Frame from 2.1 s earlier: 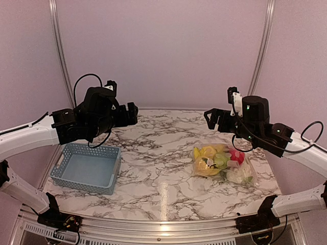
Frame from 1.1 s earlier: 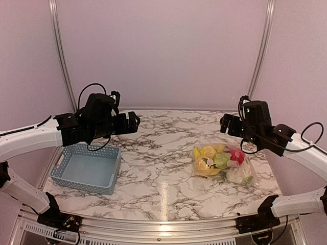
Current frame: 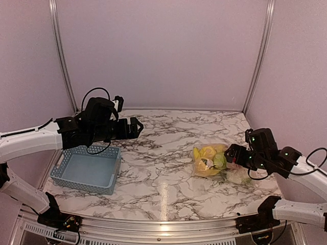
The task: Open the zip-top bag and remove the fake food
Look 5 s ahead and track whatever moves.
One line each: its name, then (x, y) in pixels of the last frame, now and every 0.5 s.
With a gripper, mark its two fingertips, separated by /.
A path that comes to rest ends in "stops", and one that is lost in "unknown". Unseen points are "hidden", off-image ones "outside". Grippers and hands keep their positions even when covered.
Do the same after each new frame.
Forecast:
clear zip-top bag of fake food: (223, 164) (209, 158) (196, 155) (192, 157) (192, 157) (191, 157) (190, 157) (187, 156) (186, 156) (188, 153) (190, 149)
white fake cauliflower with green leaves: (239, 174) (223, 170) (201, 168) (195, 171) (195, 171) (195, 170) (196, 169) (195, 169) (196, 168) (199, 165) (203, 160)
robot's left gripper: (123, 129)/(143, 127) (122, 129)/(141, 127) (122, 131)/(141, 128) (142, 149)/(158, 146) (163, 166)/(171, 165) (168, 167)/(175, 166) (170, 169)/(177, 167) (177, 180)/(183, 178) (180, 185)/(184, 184) (194, 176)/(194, 176) (198, 169)/(198, 169)
robot's right gripper: (225, 153)/(242, 159) (203, 154)/(218, 161) (175, 130)/(191, 137) (203, 143)/(219, 147) (211, 164)/(217, 167) (202, 147)/(207, 148) (198, 136)/(204, 137) (201, 159)/(206, 161) (204, 171)/(208, 174) (202, 170)/(206, 174) (201, 172)/(204, 176)

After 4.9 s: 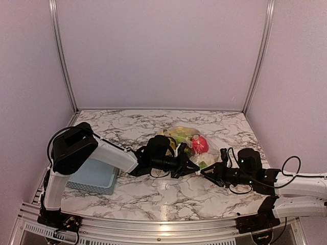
clear zip-top bag of fake food: (190, 150) (190, 149) (190, 149) (190, 149) (190, 149) (192, 148) (194, 145) (196, 143) (197, 138) (199, 136) (201, 139)
white fake cauliflower with green leaves: (203, 160) (203, 160) (203, 160) (203, 160) (203, 161) (203, 156) (203, 149) (200, 142) (201, 135) (205, 134) (208, 133)
robot's left gripper: (198, 169)/(198, 169) (200, 167)/(200, 167) (200, 167)/(200, 167) (199, 167)/(199, 167) (200, 169)/(200, 169) (196, 170)/(196, 170) (191, 159)/(191, 159) (186, 152)/(186, 152) (183, 146)/(183, 146) (186, 143)/(186, 143) (195, 149)/(196, 147)
robot's right gripper: (201, 172)/(204, 176) (199, 170)/(202, 174) (199, 168)/(200, 172) (200, 169)/(200, 170) (203, 170)/(203, 171) (209, 167)/(209, 168) (216, 151)/(216, 152) (221, 134)/(221, 135) (229, 115)/(229, 116) (230, 103)/(230, 104) (223, 100)/(223, 101)

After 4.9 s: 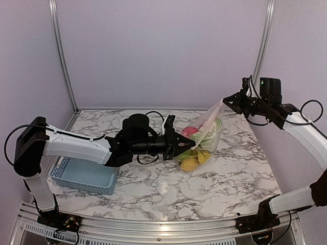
clear zip-top bag of fake food: (201, 139) (201, 137) (196, 137) (192, 137) (191, 137) (190, 137) (190, 137) (190, 137) (191, 137) stops
white fake cauliflower with green leaves: (208, 133) (208, 132) (203, 133) (198, 134) (196, 135) (196, 135) (195, 136) (195, 136) (199, 137) (202, 137) (202, 137)
robot's left gripper: (195, 145)/(195, 145) (189, 153)/(195, 149) (177, 117)/(191, 115) (175, 123)/(190, 126) (176, 120)/(186, 123) (176, 118)/(182, 120) (176, 120)/(182, 122) (182, 122)/(182, 122) (187, 119)/(187, 119) (189, 119)/(189, 119) (190, 119)/(190, 119)
robot's right gripper: (224, 100)/(224, 101) (218, 98)/(219, 99) (212, 97)/(213, 98) (203, 97)/(203, 98) (200, 98)/(200, 99) (198, 98)/(199, 99) (198, 99)/(198, 99) (192, 97)/(196, 100) (204, 92)/(214, 97) (206, 115)/(211, 116) (203, 130)/(208, 131)

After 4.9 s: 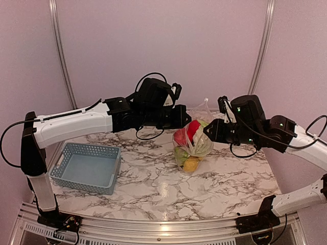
clear zip-top bag of fake food: (193, 137) (194, 137) (194, 137) (197, 138) (199, 139) (202, 137) (199, 140) (191, 146) (186, 149) (185, 150) (185, 152)
white fake cauliflower with green leaves: (202, 137) (202, 137) (202, 138) (206, 138) (208, 139) (210, 137) (207, 139) (196, 145) (190, 149) (189, 150) (187, 151)
robot's left gripper: (190, 119)/(190, 119) (191, 120)/(191, 120) (191, 120)/(191, 120) (194, 118)/(194, 118) (198, 120)/(198, 120) (198, 119)/(198, 119) (185, 129)/(185, 129) (159, 144)/(163, 143) (165, 146)/(170, 145) (167, 146)/(175, 142) (167, 152)/(180, 146)
robot's right gripper: (203, 130)/(208, 131) (202, 131)/(207, 132) (206, 132)/(206, 132) (211, 120)/(216, 121) (218, 123)/(226, 124) (217, 125)/(218, 125) (212, 107)/(212, 107) (186, 125)/(187, 125) (176, 128)/(176, 128) (175, 129)/(175, 129) (171, 128)/(180, 126)

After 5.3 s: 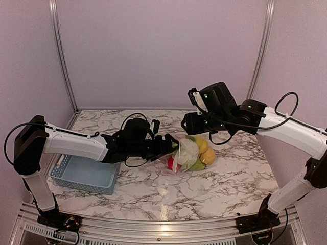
clear zip-top bag of fake food: (185, 154) (185, 154) (184, 154) (183, 154) (180, 154) (178, 154) (176, 155) (175, 155) (175, 155) (174, 156) (172, 156)
white fake cauliflower with green leaves: (186, 152) (185, 153) (183, 153) (179, 153) (175, 154) (172, 154) (170, 154) (168, 154) (166, 154) (161, 154) (151, 153)
robot's left gripper: (167, 152)/(180, 145) (170, 155)/(183, 149) (173, 151)/(183, 145) (170, 149)/(178, 146) (166, 151)/(174, 148) (161, 153)/(171, 148) (155, 153)/(165, 147) (154, 153)/(164, 146) (153, 153)/(160, 145) (152, 151)/(157, 146) (141, 149)/(146, 145)
robot's right gripper: (182, 124)/(193, 123) (197, 139)/(202, 139) (190, 143)/(194, 143) (190, 141)/(196, 141) (192, 140)/(197, 139) (192, 142)/(197, 142) (193, 144)/(198, 143) stops

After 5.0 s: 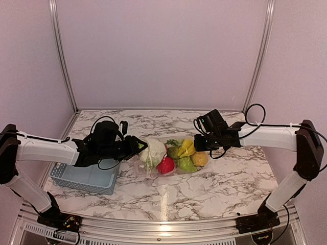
clear zip-top bag of fake food: (173, 156) (164, 158) (164, 158) (171, 156) (173, 155) stops
white fake cauliflower with green leaves: (152, 153) (141, 153) (143, 153) (137, 153) (116, 150) (97, 151) (94, 164) (90, 163) (86, 163) stops
robot's left gripper: (141, 149)/(146, 145) (129, 148)/(136, 145) (135, 149)/(141, 147) (128, 148)/(134, 147) (109, 140)/(116, 138) (84, 151)/(89, 148) (85, 161)/(97, 154) (83, 146)/(100, 136) (118, 149)/(132, 145) (141, 154)/(148, 151) (153, 157)/(158, 155)
robot's right gripper: (195, 145)/(199, 144) (194, 144)/(198, 144) (168, 148)/(173, 147) (174, 153)/(178, 152) (182, 149)/(186, 149) (182, 140)/(186, 140) (182, 133)/(187, 132) (184, 131)/(191, 130) (190, 128)/(198, 128) (186, 135)/(192, 134) (179, 151)/(183, 150)

